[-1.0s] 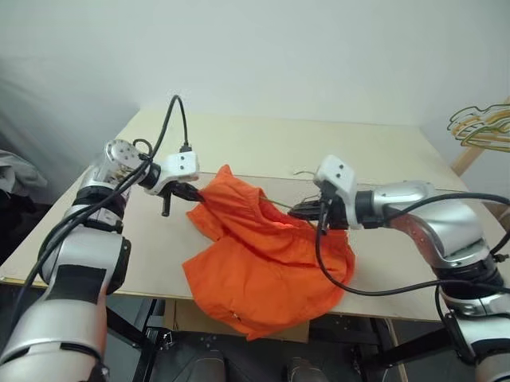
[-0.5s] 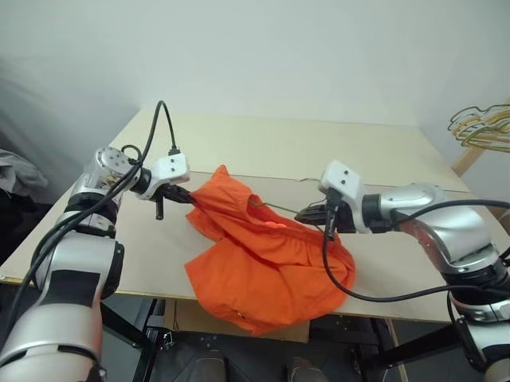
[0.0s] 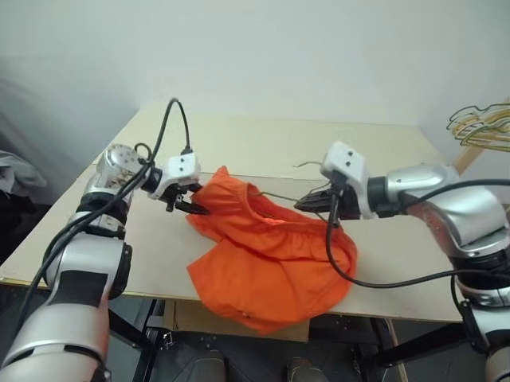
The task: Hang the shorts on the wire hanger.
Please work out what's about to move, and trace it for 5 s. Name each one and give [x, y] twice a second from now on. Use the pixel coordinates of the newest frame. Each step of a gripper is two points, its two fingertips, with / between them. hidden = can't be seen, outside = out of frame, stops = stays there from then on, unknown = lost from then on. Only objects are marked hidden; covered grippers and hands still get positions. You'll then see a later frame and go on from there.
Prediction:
orange shorts: [268, 259] [280, 257] [288, 255] [288, 254] [287, 253] [284, 253] [285, 253] [285, 251] [308, 255] [363, 246] [406, 242]
green wire hanger: [292, 206] [296, 200] [299, 197] [296, 196] [294, 195] [294, 193] [294, 189] [296, 185] [349, 193] [441, 199] hidden
left gripper: [210, 213]/[207, 189] [232, 216]/[228, 189] [249, 216]/[246, 193] [249, 211]/[246, 197] [248, 206]/[245, 201] [249, 203]/[246, 198] [247, 202]/[246, 197] [250, 203]/[248, 175] [248, 164]/[241, 135] [312, 131]/[300, 102] [313, 125]/[299, 98]
right gripper: [293, 206]/[296, 203] [295, 199]/[297, 196] [296, 196]/[298, 192] [313, 193]/[322, 175] [330, 190]/[346, 158] [335, 232]/[348, 206] [328, 226]/[335, 215] [328, 231]/[331, 226] [363, 250]/[367, 246] [426, 260]/[430, 255] outside

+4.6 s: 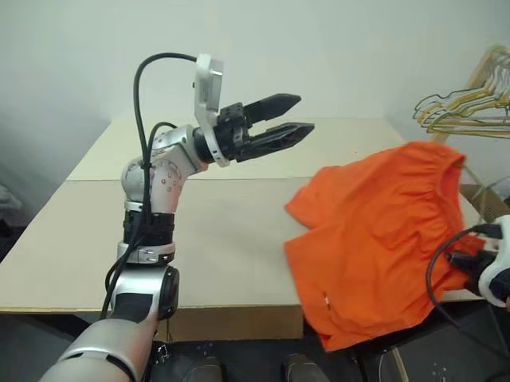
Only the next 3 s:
orange shorts: [381, 242] [412, 243] [444, 243] [457, 245] [459, 249] [461, 252] [466, 259]
left gripper: [316, 125]/[302, 98] [312, 125]/[299, 98] [309, 126]/[295, 97] [302, 133]/[287, 105] [290, 152]/[274, 123] [277, 170]/[261, 142] [262, 193]/[246, 166]
right gripper: [445, 256]/[449, 252] outside outside outside outside [397, 142]/[440, 131] [369, 167]/[410, 154]

